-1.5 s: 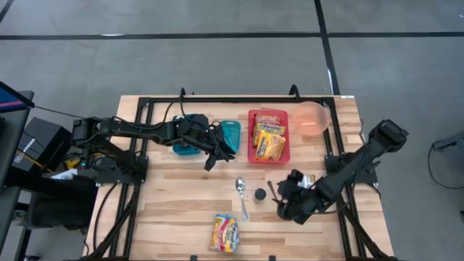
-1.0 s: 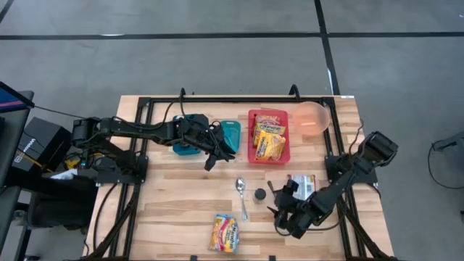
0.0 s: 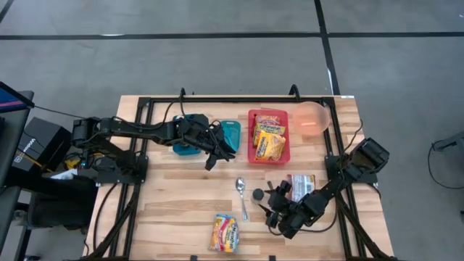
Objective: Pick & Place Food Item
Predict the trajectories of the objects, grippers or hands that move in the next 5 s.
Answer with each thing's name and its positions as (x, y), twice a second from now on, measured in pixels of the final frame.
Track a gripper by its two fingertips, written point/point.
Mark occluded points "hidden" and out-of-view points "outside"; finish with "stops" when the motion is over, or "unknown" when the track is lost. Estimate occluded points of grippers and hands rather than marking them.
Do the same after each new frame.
spice jar with black lid: (257, 196) (256, 196) (254, 195) (254, 195) (254, 195) (254, 195) (254, 195) (254, 195) (256, 192) (258, 181) (253, 175)
robot's left gripper: (235, 153)/(235, 157) (235, 154)/(235, 158) (235, 154)/(235, 158) (236, 154)/(235, 158) (236, 154)/(235, 158) (236, 154)/(235, 158) (236, 154)/(235, 158) (236, 154)/(235, 158) (236, 157)/(235, 161) (236, 160)/(235, 164) (236, 164)/(234, 169)
robot's right gripper: (259, 204)/(264, 191) (254, 202)/(259, 189) (251, 203)/(256, 190) (246, 201)/(251, 189) (247, 200)/(251, 190) (247, 199)/(251, 191) (247, 199)/(250, 191) (248, 199)/(250, 192) (248, 195)/(251, 187) (252, 180)/(255, 173) (245, 178)/(248, 170)

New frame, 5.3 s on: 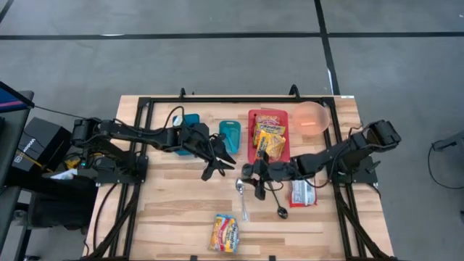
spice jar with black lid: (247, 173) (245, 173) (242, 174) (236, 178) stops
robot's left gripper: (236, 164)/(234, 169) (235, 163)/(233, 172) (235, 161)/(233, 172) (232, 164)/(230, 178) (234, 166)/(231, 182) (238, 167)/(235, 183) stops
robot's right gripper: (242, 180)/(243, 172) (239, 180)/(240, 172) (238, 182)/(239, 174) (231, 186)/(231, 179) (228, 186)/(228, 178) stops

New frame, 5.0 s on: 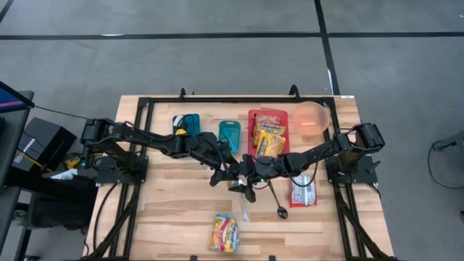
spice jar with black lid: (233, 179) (224, 192) (216, 202) stops
robot's left gripper: (240, 168)/(238, 181) (239, 170)/(237, 182) (229, 173)/(228, 179) (223, 186)/(222, 191) (216, 186)/(216, 190) (212, 193)/(213, 196) (208, 193)/(209, 196) (209, 192)/(209, 196) (214, 190)/(216, 202) (222, 195)/(220, 208) (205, 205)/(207, 215)
robot's right gripper: (229, 189)/(229, 176) (230, 188)/(230, 176) (235, 188)/(236, 175) (242, 183)/(243, 170) (244, 181)/(245, 168) (244, 181)/(246, 168) (244, 181)/(245, 168) (246, 183)/(246, 170) stops

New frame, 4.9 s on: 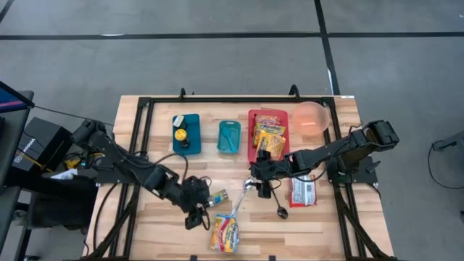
robot's left gripper: (206, 204)/(208, 214) (208, 196)/(210, 203) (219, 194)/(220, 202) (224, 198)/(225, 206) (228, 198)/(230, 206) (219, 193)/(221, 199) (210, 197)/(212, 201) (219, 211)/(219, 214) (203, 227)/(203, 230) (211, 192)/(212, 194) (210, 185)/(211, 187)

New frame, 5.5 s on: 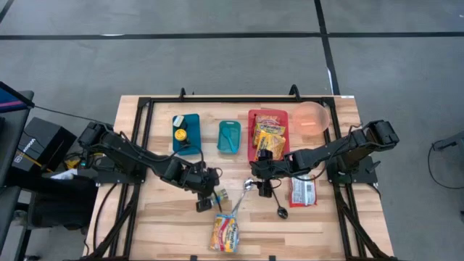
robot's left gripper: (213, 189)/(214, 191) (213, 189)/(214, 197) (216, 194)/(218, 207) (216, 193)/(218, 205) stops

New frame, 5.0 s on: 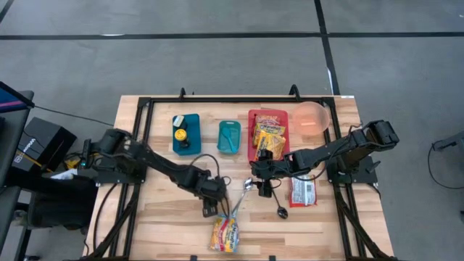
spice jar with black lid: (214, 196) (204, 174) (195, 152) (186, 130) (182, 120) (178, 127) (177, 129) (179, 131) (181, 133) (186, 137) (188, 138)
robot's left gripper: (214, 194)/(216, 202) (211, 176)/(213, 185) (202, 143)/(207, 151) (189, 128)/(195, 134) (182, 123)/(189, 126) (182, 142)/(188, 144) (179, 145)/(186, 147) (180, 148)/(186, 150) (180, 152)/(187, 154) (185, 150)/(193, 151) (185, 148)/(193, 148)

